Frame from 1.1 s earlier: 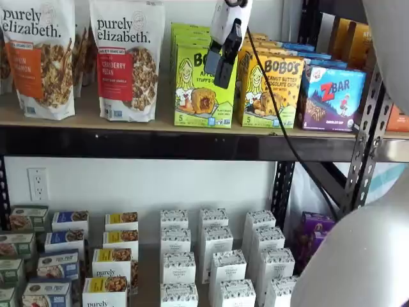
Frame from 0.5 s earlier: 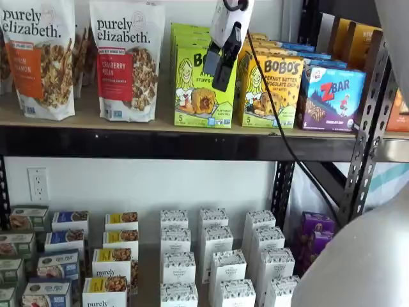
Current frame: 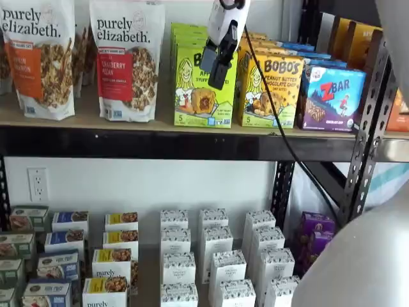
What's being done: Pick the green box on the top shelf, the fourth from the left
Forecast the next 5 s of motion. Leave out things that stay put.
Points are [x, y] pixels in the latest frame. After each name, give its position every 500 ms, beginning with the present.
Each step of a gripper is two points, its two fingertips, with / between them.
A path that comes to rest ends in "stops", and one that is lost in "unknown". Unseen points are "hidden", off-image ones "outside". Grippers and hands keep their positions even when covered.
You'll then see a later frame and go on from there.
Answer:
robot gripper: [215, 88]/[205, 70] [217, 84]/[207, 68] [213, 77]/[204, 61] [206, 65]/[199, 46] [205, 54]/[199, 37] [206, 52]/[200, 35] [208, 55]/[201, 38] [209, 59]/[203, 42] [211, 63]/[204, 47] [211, 67]/[205, 51] [213, 71]/[206, 55]

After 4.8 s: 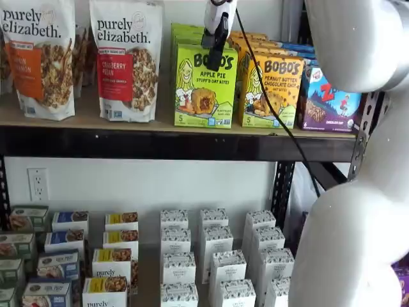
green Bobo's apple pie box: [204, 86] [204, 86] [204, 86] [204, 86] [204, 86] [204, 86] [204, 85] [205, 83] [207, 84] [210, 85] [214, 86]
robot gripper: [212, 70]/[206, 54] [213, 72]/[207, 57] [216, 77]/[209, 61] [213, 77]/[209, 62] [212, 77]/[209, 66] [211, 76]/[208, 69] [210, 74]/[207, 68] [210, 73]/[207, 67] [211, 73]/[209, 67] [214, 73]/[211, 67] [218, 73]/[215, 68]

